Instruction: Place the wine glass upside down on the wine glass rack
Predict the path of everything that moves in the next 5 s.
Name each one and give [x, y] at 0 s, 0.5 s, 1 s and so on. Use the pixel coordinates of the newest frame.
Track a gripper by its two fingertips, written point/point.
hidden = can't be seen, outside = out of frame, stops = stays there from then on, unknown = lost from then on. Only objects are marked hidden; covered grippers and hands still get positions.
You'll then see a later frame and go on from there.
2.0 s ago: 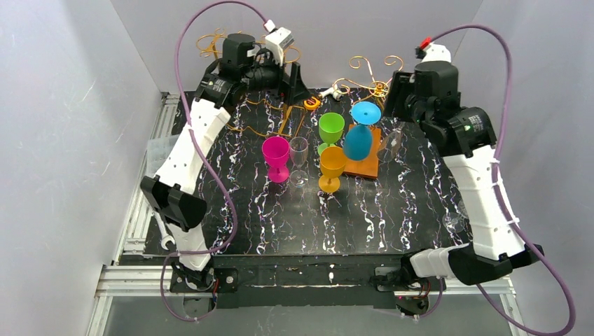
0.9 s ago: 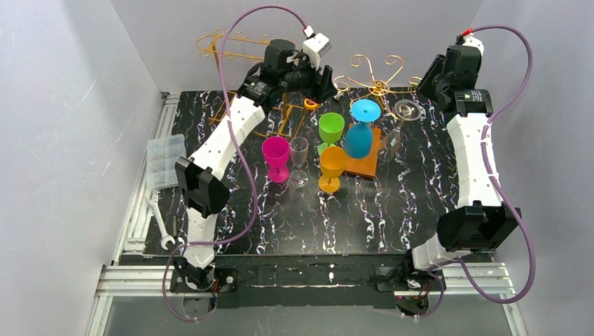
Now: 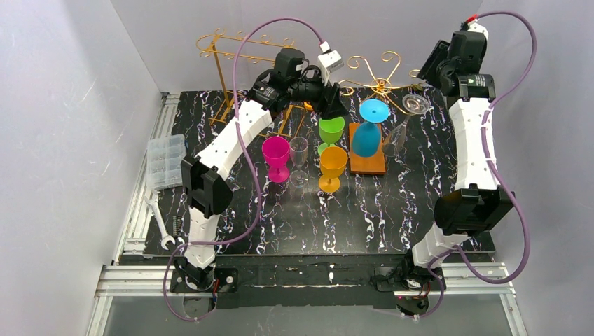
blue wine glass: [369, 129] [372, 130] [371, 130] [371, 130] [377, 131] [376, 133] [374, 133] [373, 133] [374, 133] [378, 132] [388, 131]
clear champagne flute: [403, 125] [405, 127] [406, 126] [407, 126] [410, 126] [408, 126] [406, 125] [406, 125] [406, 125] [408, 123] [413, 119]
robot's left gripper: [342, 102]/[349, 112] [328, 84]/[337, 98] [330, 70]/[335, 76] [338, 72]/[344, 80] [343, 84]/[348, 92] [343, 99]/[348, 109] [318, 59]/[334, 78] [337, 69]/[351, 78] [344, 79]/[352, 84] [346, 85]/[353, 90] [356, 104]/[363, 109]
robot's right gripper: [422, 70]/[437, 78] [422, 59]/[439, 68] [414, 69]/[419, 71] [416, 73]/[419, 75] [415, 79]/[418, 81] [408, 78]/[417, 81] [412, 79]/[417, 80] [416, 83]/[420, 84] [416, 85]/[419, 86] [417, 79]/[420, 80] [415, 75]/[420, 77]

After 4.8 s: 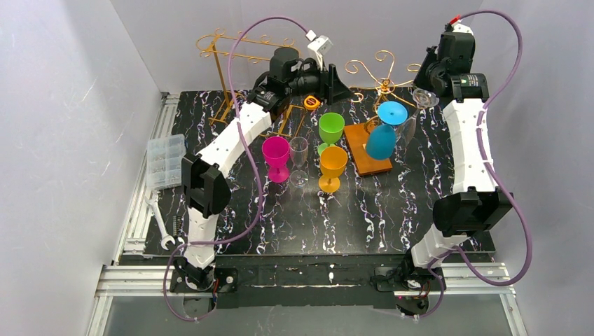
blue wine glass: [385, 131] [392, 133] [392, 133] [392, 133] [391, 133] [391, 133] [395, 134] stops
robot's left gripper: [348, 90]/[355, 94] [356, 106]/[363, 111] [329, 77]/[345, 84] [343, 72]/[357, 76] [350, 62]/[358, 64] [348, 64]/[357, 65] [352, 66]/[354, 66] [348, 70]/[350, 70] [341, 80]/[343, 80] [330, 92]/[350, 87] [296, 96]/[316, 97]
robot's right gripper: [417, 78]/[420, 79] [414, 74]/[420, 77] [410, 64]/[421, 69] [410, 71]/[420, 75] [406, 78]/[415, 81] [407, 75]/[415, 78] [408, 73]/[416, 77] [408, 68]/[415, 71] [405, 64]/[411, 66] [398, 58]/[423, 67] [431, 75]/[463, 89]

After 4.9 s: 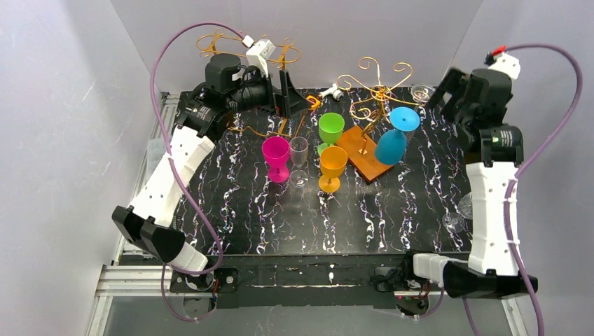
clear wine glass: [462, 212] [462, 212] [462, 212] [462, 212] [462, 212] [462, 212] [462, 212] [456, 207] [435, 188] [411, 147] [386, 110]
robot's left gripper: [290, 100]/[310, 105] [280, 109]/[300, 122] [280, 123]/[299, 136] [282, 122]/[301, 136] [282, 120]/[301, 135] [280, 118]/[299, 135] [277, 114]/[295, 134] [274, 118]/[292, 138] [274, 135]/[292, 153] [283, 160]/[298, 169] [309, 132]/[324, 141]
robot's right gripper: [437, 97]/[469, 113] [442, 163]/[472, 180] [452, 176]/[482, 193] [453, 180]/[480, 196] [452, 184]/[477, 200] [457, 185]/[475, 197] [462, 191]/[463, 191] [443, 183]/[444, 184] [429, 169]/[430, 170] [413, 124]/[414, 124] [405, 85]/[406, 86]

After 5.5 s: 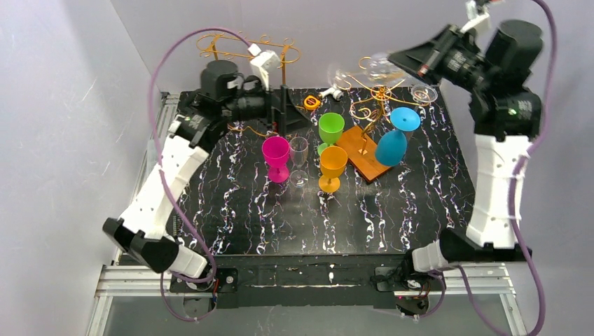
clear wine glass: [366, 69] [310, 81] [280, 101] [274, 109] [270, 110] [271, 115] [271, 118] [264, 130] [263, 138] [278, 136] [326, 140]
robot's left gripper: [295, 114]/[312, 123] [241, 106]/[267, 115] [237, 126]/[260, 128] [243, 136]/[261, 140] [245, 135]/[251, 136] [245, 126]/[246, 126] [231, 101]/[232, 102] [238, 97]/[239, 98] [246, 104]/[247, 105] [253, 89]/[264, 125] [249, 89]/[267, 125]
robot's right gripper: [389, 57]/[390, 57] [322, 64]/[323, 64] [289, 92]/[289, 92] [284, 100]/[284, 100] [278, 108]/[279, 108] [283, 128]/[287, 124] [290, 148]/[308, 132] [268, 143]/[285, 128] [259, 160]/[271, 146] [273, 158]/[287, 145] [318, 161]/[338, 152]

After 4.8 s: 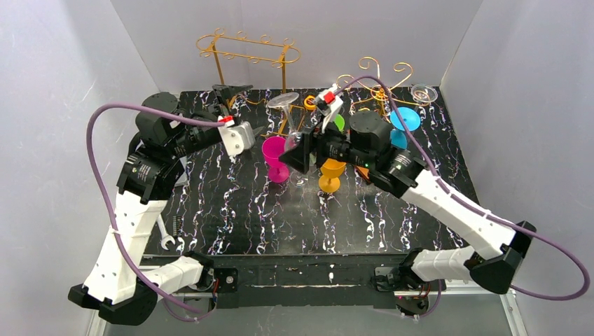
clear wine glass: [293, 134] [361, 146] [369, 139] [365, 134] [358, 129] [356, 130] [359, 134] [363, 138] [360, 133] [356, 125] [355, 127]
robot's left gripper: [252, 89]/[265, 126] [250, 91]/[268, 127] [256, 104]/[273, 136] [257, 108]/[273, 140] [257, 110]/[274, 142] [258, 112]/[274, 144] [258, 110]/[275, 142] [259, 111]/[275, 142] [259, 111]/[275, 142] [260, 107]/[277, 138] [270, 103]/[284, 134]
robot's right gripper: [280, 156]/[295, 143] [326, 162]/[347, 154] [351, 153]/[375, 152] [350, 143]/[372, 144] [345, 141]/[366, 143] [336, 139]/[357, 138] [338, 142]/[359, 138] [346, 150]/[367, 146] [346, 149]/[372, 146] [350, 150]/[377, 147] [363, 106]/[394, 109]

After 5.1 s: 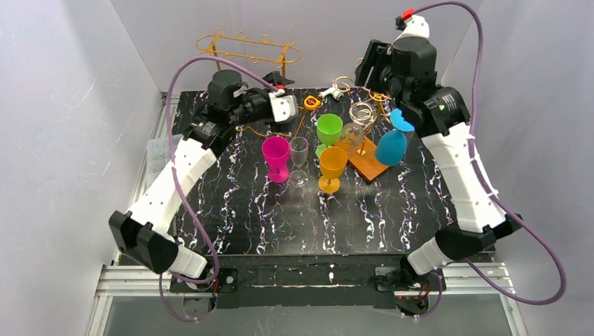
clear wine glass: [355, 127] [355, 131] [357, 131] [359, 130] [362, 130] [371, 136] [381, 139] [391, 141] [400, 143] [403, 142] [405, 140]
blue wine glass: [396, 136] [396, 136] [397, 137] [398, 137] [399, 137] [407, 135] [413, 132] [417, 129] [421, 126] [422, 122] [422, 119]
robot's left gripper: [294, 85]/[301, 114] [327, 71]/[327, 95] [338, 77]/[336, 94] [341, 84]/[340, 89] [343, 92]/[343, 93] [350, 102]/[349, 103] [358, 113]/[358, 113] [366, 121]/[366, 121] [377, 118]/[375, 132] [362, 101]/[364, 130] [293, 97]/[307, 123]
robot's right gripper: [359, 69]/[381, 74] [390, 63]/[406, 69] [391, 75]/[405, 80] [391, 78]/[404, 83] [390, 81]/[399, 84] [393, 77]/[398, 79] [387, 72]/[392, 73] [379, 70]/[386, 71] [373, 71]/[380, 72] [367, 68]/[389, 72] [368, 72]/[395, 76]

